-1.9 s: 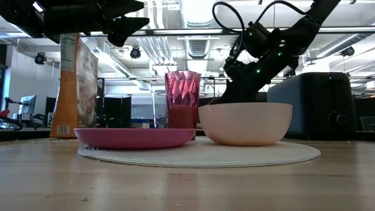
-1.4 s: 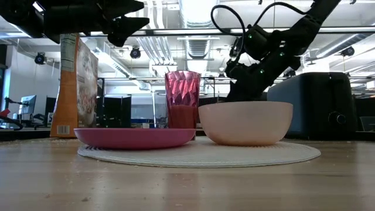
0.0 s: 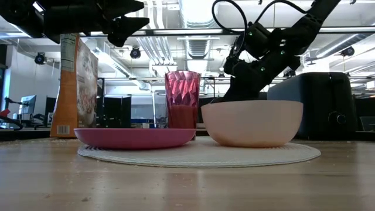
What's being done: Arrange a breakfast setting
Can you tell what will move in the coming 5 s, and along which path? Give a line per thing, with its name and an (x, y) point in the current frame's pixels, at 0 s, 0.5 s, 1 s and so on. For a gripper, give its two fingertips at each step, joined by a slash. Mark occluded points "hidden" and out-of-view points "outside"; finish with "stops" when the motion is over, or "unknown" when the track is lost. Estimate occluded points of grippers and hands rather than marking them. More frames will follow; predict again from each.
dark reddish-brown round object: (221, 110) (218, 117) (215, 123) (214, 125) (213, 126) (209, 127) stops
robot's left gripper: (149, 20)/(144, 6) (149, 20)/(144, 6) (149, 21)/(144, 7) (149, 21)/(144, 7) (149, 21)/(144, 7) (149, 21)/(144, 7) (149, 19)/(144, 5) (147, 38)/(149, 29) (151, 26)/(155, 18) (149, 25)/(155, 19) (143, 24)/(149, 18)
robot's right gripper: (219, 94)/(220, 98) (217, 94)/(220, 97) (212, 102)/(215, 105) (212, 102)/(216, 106) (213, 103)/(216, 106) (214, 99)/(217, 102) (222, 74)/(224, 80) (226, 42)/(228, 52) (215, 38)/(222, 49) (195, 60)/(205, 68) (183, 63)/(192, 72)

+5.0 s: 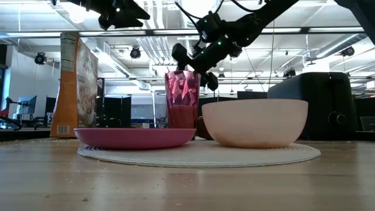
clear drinking glass: (165, 113) (165, 113) (165, 113) (165, 113) (165, 113) (165, 113) (165, 113) (161, 112) (154, 111) stops
spoon with teal handle: (172, 107) (172, 107) (172, 107) (172, 107) (172, 107) (172, 107) (172, 107) (169, 101) (166, 91) (172, 71) (173, 55)
robot's left gripper: (143, 24)/(149, 18) (142, 21)/(148, 14) (142, 18)/(148, 12) (142, 17)/(148, 11) (142, 17)/(148, 11) (142, 16)/(148, 11) (142, 16)/(148, 11) (142, 16)/(148, 11) (142, 16)/(148, 11) (142, 16)/(148, 11) (145, 22)/(150, 21)
robot's right gripper: (183, 63)/(192, 72) (183, 65)/(191, 73) (183, 66)/(190, 71) (183, 65)/(190, 70) (182, 62)/(189, 68) (183, 65)/(190, 71) (185, 67)/(188, 69) (186, 67)/(186, 67) (187, 59)/(187, 59) (193, 41)/(193, 41) (197, 24)/(197, 24)

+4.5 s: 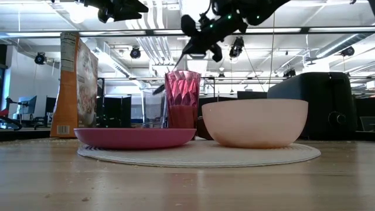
spoon with teal handle: (172, 71) (173, 55) (173, 44) (167, 36) (164, 33) (161, 29) (159, 27) (159, 27) (159, 30) (162, 33) (166, 35)
robot's left gripper: (142, 16)/(148, 11) (145, 22)/(150, 21) (154, 26)/(159, 27) (156, 27)/(163, 27) (161, 33)/(167, 34) (162, 33)/(166, 33) (164, 32)/(166, 32) (167, 31)/(167, 31) (168, 34)/(168, 34) stops
robot's right gripper: (193, 41)/(193, 41) (197, 24)/(197, 24) (198, 12)/(198, 12) (193, 2)/(193, 2) outside outside outside outside (195, 0)/(195, 0) (196, 2)/(196, 2) (196, 4)/(196, 4)

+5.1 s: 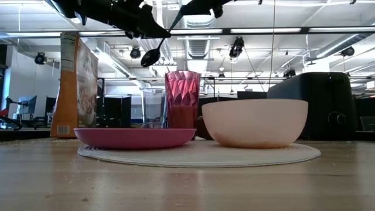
spoon with teal handle: (166, 35) (169, 33) (174, 34) (166, 39) (163, 39) (172, 34) (185, 31) (202, 28) (202, 28) (211, 26) (214, 30)
robot's left gripper: (170, 34)/(170, 34) (171, 32)/(171, 32) (176, 33)/(177, 33) (174, 42)/(174, 42) (163, 46)/(163, 46) (178, 22)/(178, 22) (188, 32)/(188, 32) (209, 27)/(209, 27) (209, 28)/(209, 28) (221, 25)/(221, 25) (222, 24)/(222, 24)
robot's right gripper: (196, 3)/(196, 3) outside (204, 4)/(205, 6) (220, 16)/(222, 19) (225, 10)/(228, 20) (225, 6)/(227, 19) (240, 23)/(240, 30) (246, 12)/(242, 15) (256, 12)/(251, 13) (250, 24)/(244, 23) (246, 29)/(241, 27)

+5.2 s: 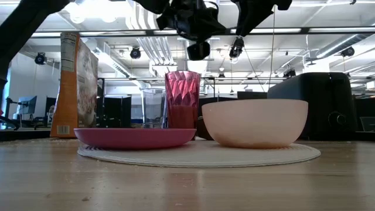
peach plastic bowl: (255, 123) (255, 123) (255, 123) (254, 120) (251, 114) (259, 123) stops
spoon with teal handle: (215, 31) (219, 29) (219, 28) (229, 51) (255, 108) hidden hidden hidden hidden hidden hidden
robot's left gripper: (224, 28)/(224, 28) (230, 25)/(230, 25) (230, 24)/(230, 24) (229, 23)/(229, 20) (228, 19)/(226, 9) (214, 16)/(211, 5) (185, 6)/outside (164, 16)/(162, 9) (140, 22)/(138, 17) outside outside
robot's right gripper: (245, 29)/(242, 27) (246, 29)/(242, 27) (245, 28)/(244, 28) (246, 29)/(246, 29) (250, 31)/(250, 31) (251, 30)/(250, 30) (256, 26)/(251, 29) (256, 50)/(256, 54) (236, 63)/(240, 71) (235, 82)/(242, 89) (235, 94)/(243, 100)

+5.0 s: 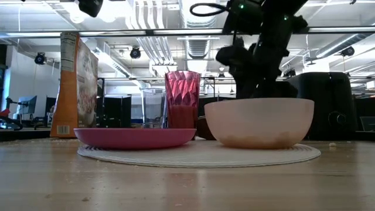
spoon with teal handle: hidden hidden (249, 115) (257, 93) (265, 72) (274, 50) (323, 50) (325, 59) (316, 75) (315, 83) (316, 95)
robot's left gripper: outside outside outside outside outside outside outside outside (141, 5)/(140, 2) (146, 11)/(145, 8) (146, 10)/(145, 7)
robot's right gripper: (235, 94)/(243, 100) (231, 111)/(238, 114) (232, 103)/(232, 104) (229, 88)/(229, 88) (231, 61)/(231, 62) (256, 39)/(256, 39) (297, 43)/(297, 44) (308, 51)/(308, 51) (309, 73)/(308, 73) (309, 79)/(308, 79) (309, 93)/(309, 93)

